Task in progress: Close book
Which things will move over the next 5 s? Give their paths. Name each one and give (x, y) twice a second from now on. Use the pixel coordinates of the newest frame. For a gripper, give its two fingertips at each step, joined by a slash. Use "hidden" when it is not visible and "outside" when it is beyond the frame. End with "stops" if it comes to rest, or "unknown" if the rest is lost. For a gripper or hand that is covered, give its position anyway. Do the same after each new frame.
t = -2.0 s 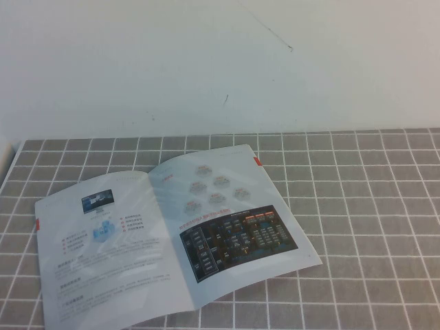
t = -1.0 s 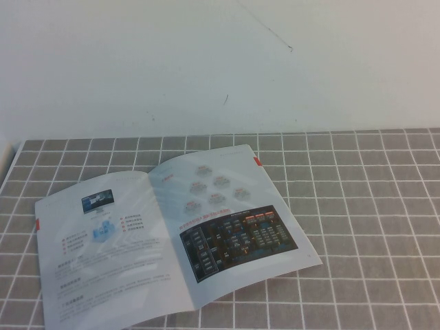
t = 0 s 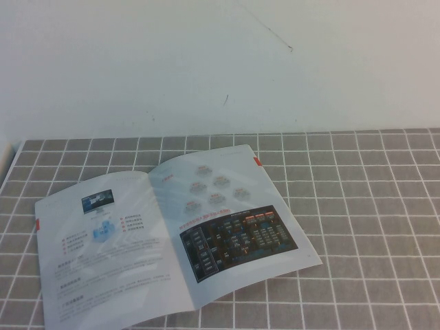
white printed book: (170, 239) (170, 239) (170, 239) (170, 239) (170, 239) (170, 239) (170, 238) (171, 237) (182, 232) (213, 218) (233, 213)
left gripper: outside outside outside outside outside (69, 256)/(70, 267) (58, 261)/(59, 271) (68, 255)/(69, 264) (94, 239)/(96, 247) (150, 204)/(152, 213) (173, 161)/(174, 170)
right gripper: outside outside outside (391, 156)/(398, 170) (311, 196)/(322, 208) (263, 224)/(277, 236) (263, 233)/(277, 243) (263, 233)/(277, 243) (262, 233)/(277, 243) (265, 225)/(278, 232) (287, 165)/(296, 171)

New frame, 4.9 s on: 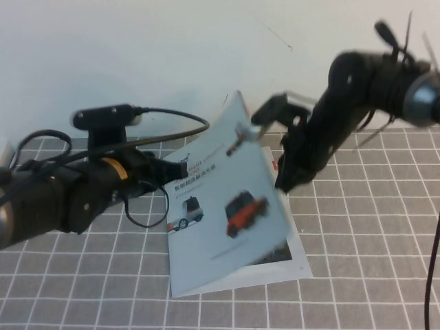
white printed book: (232, 211) (234, 221) stops
left gripper: (186, 166)/(187, 175) (124, 142)/(120, 153) (83, 186)/(85, 195) (41, 231)/(50, 236) (33, 240)/(43, 245) (32, 240)/(43, 245) (27, 242)/(38, 247) outside outside outside outside
right gripper: (277, 185)/(286, 191) (326, 85)/(338, 93) outside outside outside outside outside outside outside outside outside

